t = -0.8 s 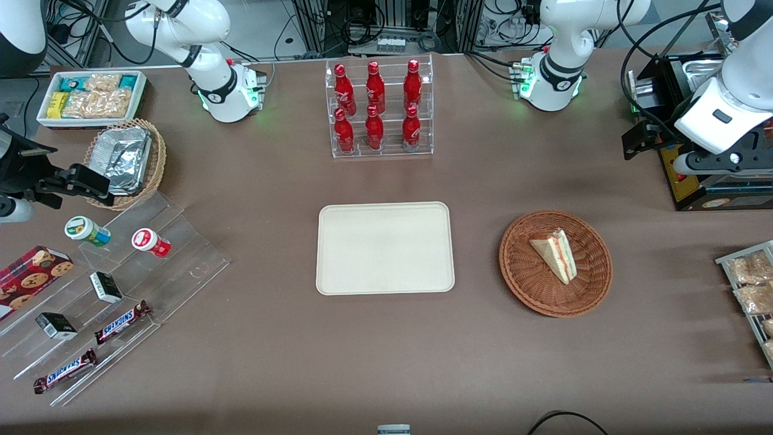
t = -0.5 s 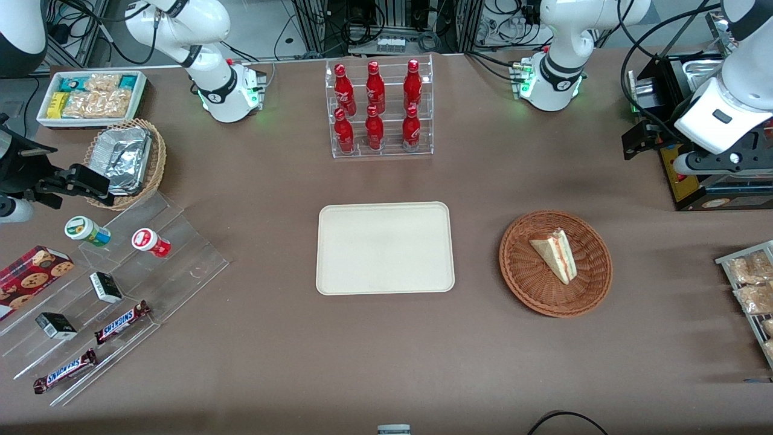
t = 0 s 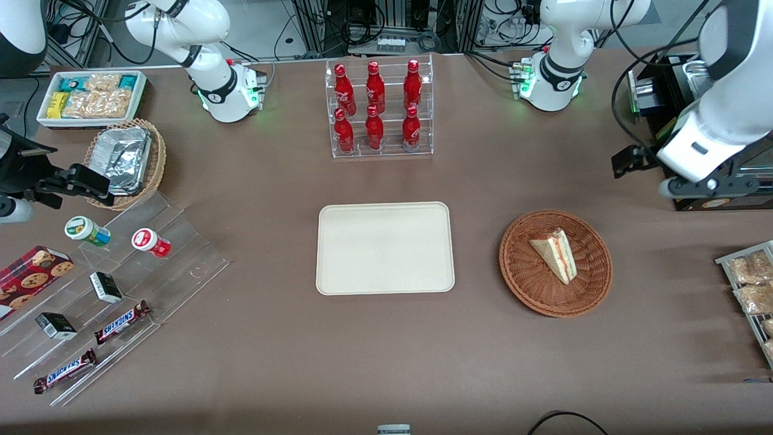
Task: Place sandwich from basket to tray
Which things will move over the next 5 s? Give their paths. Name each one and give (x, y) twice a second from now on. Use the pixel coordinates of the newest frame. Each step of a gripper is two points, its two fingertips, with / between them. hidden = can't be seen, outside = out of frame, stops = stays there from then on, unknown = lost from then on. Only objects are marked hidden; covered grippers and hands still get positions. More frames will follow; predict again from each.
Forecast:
wrapped triangular sandwich: (556, 255) (556, 255) (556, 255) (556, 255) (556, 255) (556, 255) (556, 256) (556, 253) (535, 251) (494, 253) (453, 256)
gripper: (617, 174)/(663, 172) (592, 217)/(631, 206) (565, 244)/(599, 229) (546, 251)/(580, 239) (545, 254)/(578, 241) (543, 256)/(575, 244) (542, 251)/(566, 242) (551, 247)/(562, 243) (542, 237)/(548, 236) (497, 236)/(504, 237) (452, 238)/(458, 239)

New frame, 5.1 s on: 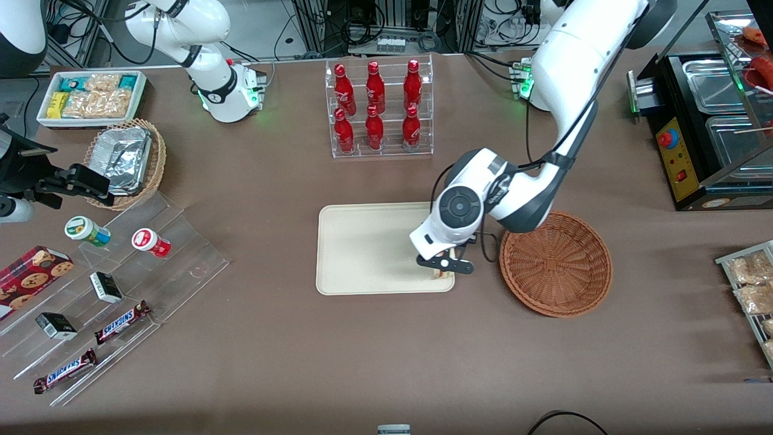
wrapped triangular sandwich: (442, 256) (427, 254) (417, 252) (413, 250) (412, 248) hidden hidden (412, 248) stops
gripper: (444, 238)/(450, 239) (428, 239)/(434, 240) (420, 238)/(426, 239) (415, 239)/(421, 240) (405, 235)/(426, 238) (401, 238)/(433, 241) (412, 245)/(446, 247) (425, 247)/(461, 248) (462, 258)/(502, 253) (509, 252)/(552, 244) (538, 246)/(583, 238)

